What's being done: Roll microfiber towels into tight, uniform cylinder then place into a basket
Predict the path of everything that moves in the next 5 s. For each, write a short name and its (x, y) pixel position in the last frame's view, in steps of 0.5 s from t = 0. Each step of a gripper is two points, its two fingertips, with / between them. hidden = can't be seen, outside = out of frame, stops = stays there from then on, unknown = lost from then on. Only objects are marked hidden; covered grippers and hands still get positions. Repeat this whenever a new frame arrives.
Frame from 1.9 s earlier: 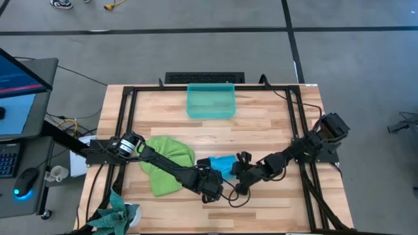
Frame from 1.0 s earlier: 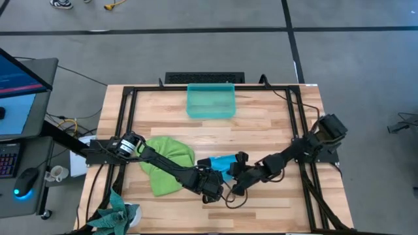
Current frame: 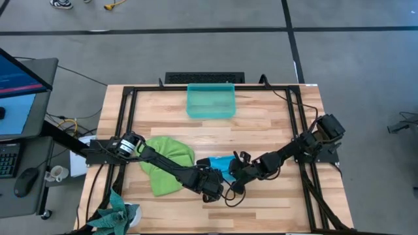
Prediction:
robot's right gripper: (231, 173)/(231, 172) (240, 166)/(240, 166) (245, 190)/(245, 190) (236, 194)/(235, 192) (234, 194)/(230, 185) (233, 190)/(231, 179) (233, 183)/(233, 180) stops

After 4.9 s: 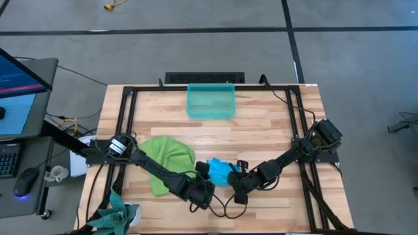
blue microfiber towel: (223, 173) (223, 172) (224, 172) (224, 183) (229, 197) (231, 195) (232, 193) stops
robot's left gripper: (210, 177)/(209, 182) (209, 177)/(208, 182) (209, 172)/(209, 177) (208, 191)/(208, 192) (209, 203)/(209, 203) (211, 191)/(211, 192) (213, 190)/(214, 191) (213, 191)/(214, 193) (213, 192)/(213, 196) stops
robot's right gripper: (233, 184)/(233, 183) (233, 185)/(233, 183) (232, 186)/(232, 184) (235, 197)/(235, 195) (240, 213)/(239, 211) (240, 212)/(239, 210) (241, 209)/(240, 208) stops

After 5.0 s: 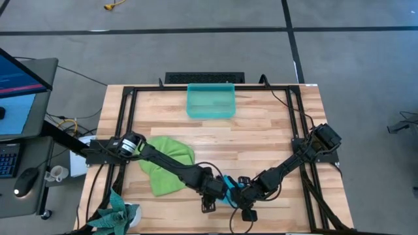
robot's left gripper: (211, 191)/(211, 198) (213, 201)/(212, 209) (215, 207)/(214, 215) (218, 200)/(217, 208) (220, 195)/(219, 202) (220, 186)/(220, 194) (217, 189)/(217, 196) (214, 192)/(216, 200) stops
robot's right gripper: (241, 206)/(241, 205) (241, 206)/(241, 205) (241, 206)/(240, 205) (241, 206)/(240, 205) (241, 206)/(240, 205) (241, 207)/(240, 205) (240, 207)/(240, 205) (239, 208)/(238, 201) (247, 199)/(246, 191) (240, 214)/(238, 205) (238, 199)/(238, 193)

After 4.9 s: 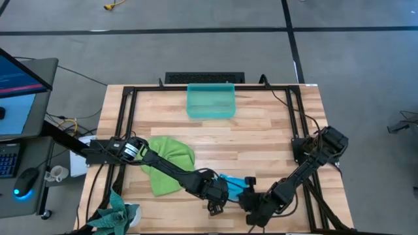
robot's left gripper: (215, 192)/(217, 199) (218, 192)/(220, 199) (218, 189)/(219, 196) (217, 185)/(218, 192) (233, 183)/(234, 190) (227, 182)/(229, 189) (225, 183)/(226, 190) (227, 181)/(228, 188) (235, 187)/(235, 189) (231, 186)/(231, 186) (224, 188)/(224, 188)
robot's right gripper: (237, 202)/(237, 196) (240, 192)/(241, 186) stops

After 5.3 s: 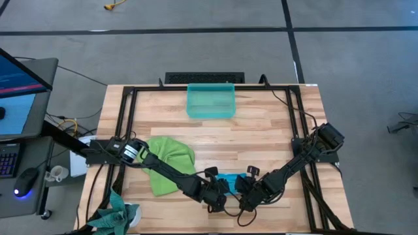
robot's left gripper: (221, 189)/(221, 189) (220, 189)/(220, 189) (220, 188)/(221, 191) (214, 182)/(215, 186) (224, 194)/(224, 198) (226, 189)/(226, 197) (221, 186)/(222, 192) stops
robot's right gripper: (240, 189)/(241, 184) (239, 190)/(240, 185) (239, 190)/(240, 185) (239, 190)/(240, 185) (239, 190)/(240, 185) (239, 191)/(240, 186) (239, 193)/(240, 188) (239, 192)/(240, 186) (249, 187)/(249, 180) (251, 196)/(250, 189) (247, 202)/(245, 191)

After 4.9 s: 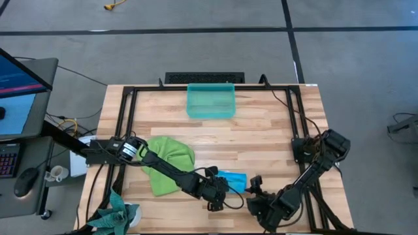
blue microfiber towel: (229, 182) (229, 182) (229, 182) (229, 181) (229, 181) (228, 181) (227, 181) (227, 181) (227, 181) (227, 184) (228, 200)
robot's left gripper: (220, 186)/(221, 192) (220, 186)/(221, 192) (220, 186)/(221, 192) (220, 187)/(221, 192) (221, 186)/(222, 192) (219, 186)/(219, 191) (216, 185)/(215, 190) (212, 191)/(212, 197) (216, 183)/(215, 194) (214, 181)/(214, 191) (211, 197)/(212, 198)
robot's right gripper: (246, 199)/(245, 190) (245, 203)/(242, 193) (243, 192)/(241, 183) (243, 190)/(241, 181) (242, 188)/(241, 179) (240, 185)/(240, 184) (240, 185)/(240, 185) (240, 186)/(240, 185) (240, 186)/(240, 185) (240, 187)/(240, 185) (241, 208)/(241, 206)

